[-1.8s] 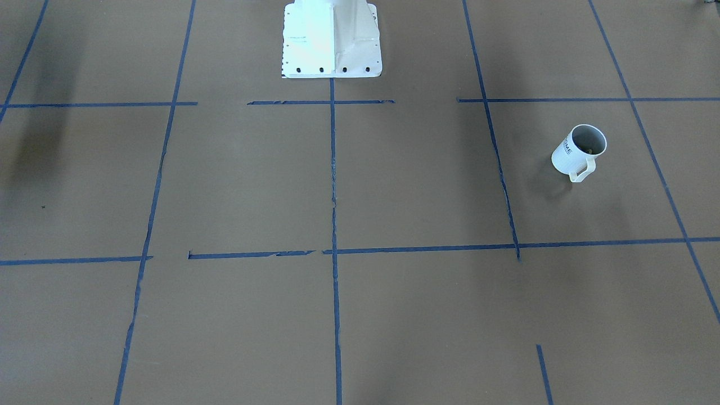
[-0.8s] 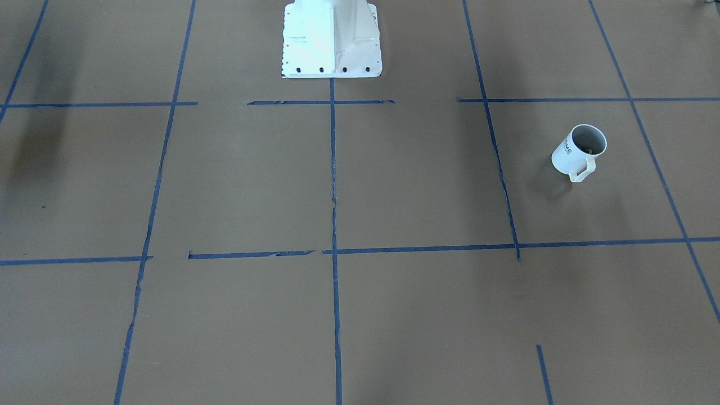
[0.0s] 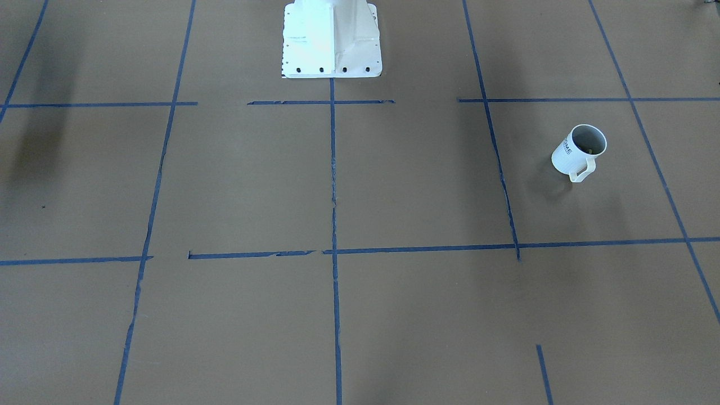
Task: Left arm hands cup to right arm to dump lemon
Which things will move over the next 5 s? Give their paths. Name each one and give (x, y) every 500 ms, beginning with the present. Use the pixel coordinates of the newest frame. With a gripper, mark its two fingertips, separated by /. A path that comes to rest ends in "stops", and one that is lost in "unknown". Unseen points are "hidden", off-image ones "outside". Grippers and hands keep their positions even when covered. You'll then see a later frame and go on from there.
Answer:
white mug: (578, 152) (578, 152) (578, 152) (578, 152) (578, 152) (571, 153) (548, 155) (526, 158) (471, 171) (411, 185) (368, 200)
lemon slices: (584, 152) (584, 152) (584, 152) (584, 152) (584, 152) hidden hidden hidden hidden hidden (369, 195)
robot's left gripper: outside/(715, 89) (711, 103)/(677, 98) (661, 123)/(625, 120) (635, 138)/(599, 136) (621, 150)/(586, 148) (603, 153)/(581, 151) (588, 151)/(587, 151) (550, 159)/(548, 159) (461, 148)/(459, 148) (406, 172)/(404, 172) (371, 194)/(369, 194)
robot's right gripper: outside outside outside outside outside outside outside outside (14, 158)/outside (168, 177)/(113, 206) (272, 168)/(223, 195)

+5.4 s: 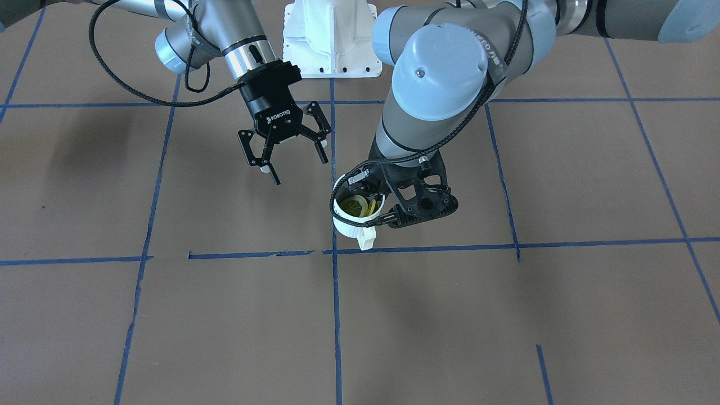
white mug: (359, 211) (346, 202) (334, 193) (323, 184) (319, 179) (306, 175) (288, 173) (233, 165) (122, 146) (10, 128) hidden
lemon slices: (359, 207) (346, 198) (334, 189) (323, 181) (319, 176) (306, 174) (288, 173) (277, 172) hidden hidden hidden
robot's left gripper: (365, 205)/(362, 206) (349, 199)/(347, 200) (333, 187)/(331, 188) (325, 179)/(323, 180) (320, 172)/(319, 172) (319, 170)/(316, 170) (337, 164)/(292, 170) (355, 163)/(296, 171) (359, 164)/(300, 174) stops
robot's right gripper: (305, 175)/(258, 197) (323, 181)/(275, 200) (330, 180)/(282, 200) (329, 182)/(281, 202) (327, 187)/(278, 206) (323, 193)/(281, 208) (318, 193)/(277, 208) (229, 192)/(182, 205) (78, 161)/(24, 173) outside outside

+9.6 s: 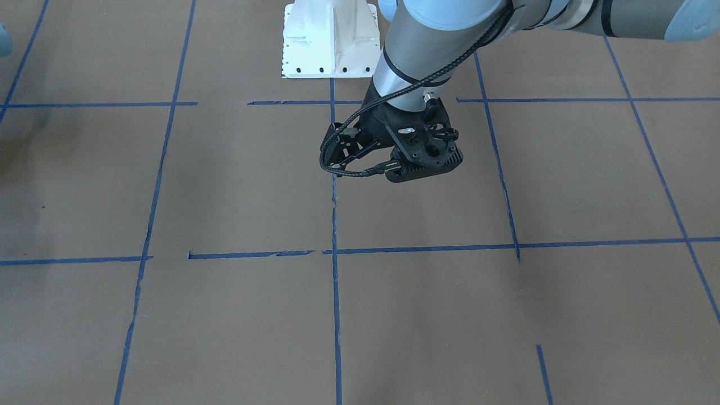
white mug: hidden (1, 180) (140, 202) (213, 207) (266, 206) (302, 206) (303, 205) (304, 205) (303, 202) (301, 199) (300, 195)
robot's left gripper: (377, 169)/(319, 180) (376, 168)/(319, 179) (374, 169)/(316, 179) (358, 167)/(297, 179) (336, 176)/(275, 191) (333, 184)/(276, 202) (328, 187)/(282, 202) (320, 184)/(280, 197) (303, 191)/(301, 192) (304, 189)/(301, 190) (304, 183)/(302, 184)
robot's right gripper: outside outside (134, 234)/(92, 251) (261, 231)/(212, 243) (308, 232)/(260, 242) (311, 229)/(262, 239) (311, 228)/(262, 238) (311, 228)/(262, 237) (310, 228)/(261, 237) (313, 223)/(259, 233) (304, 235)/(254, 243)

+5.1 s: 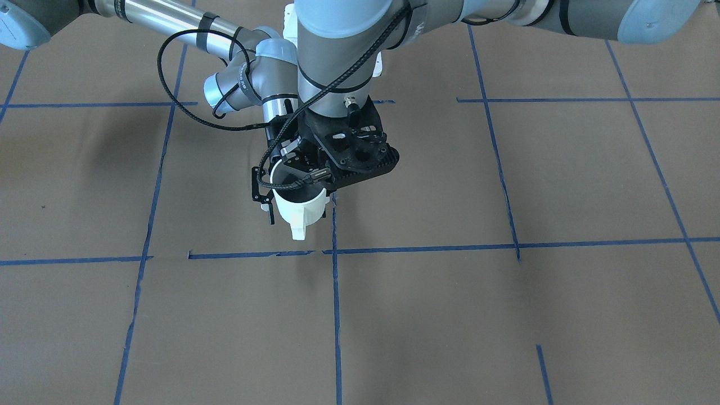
white mug: (299, 195) (359, 184) (483, 166) (539, 159) (575, 156) (587, 159) (596, 164) stops
robot's left gripper: (307, 183)/(304, 184) (381, 173)/(378, 173) (508, 159)/(505, 159) (584, 145)/(582, 146) (603, 159)/(601, 159) (610, 157)/(608, 157) (611, 157)/(609, 157) (618, 154)/(603, 160) (624, 129)/(592, 136) (656, 118)/(618, 114) outside/(681, 92)
robot's right gripper: (304, 235)/(254, 243) (299, 228)/(250, 240) (203, 216)/(150, 230) (64, 197)/(6, 213) outside outside outside outside outside outside outside

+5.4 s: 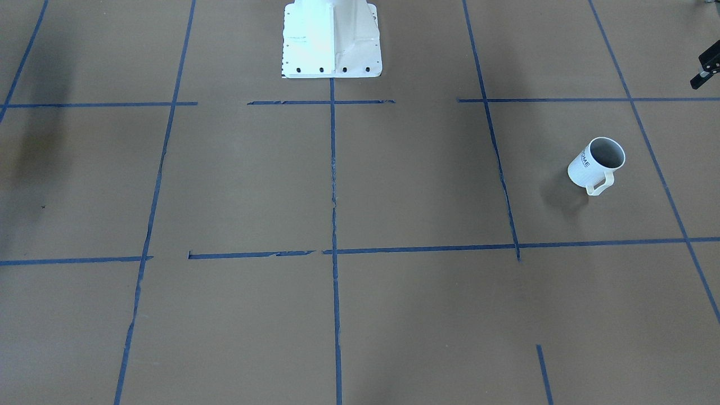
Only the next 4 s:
robot's left gripper: outside/(705, 95) outside/(713, 97) outside stops

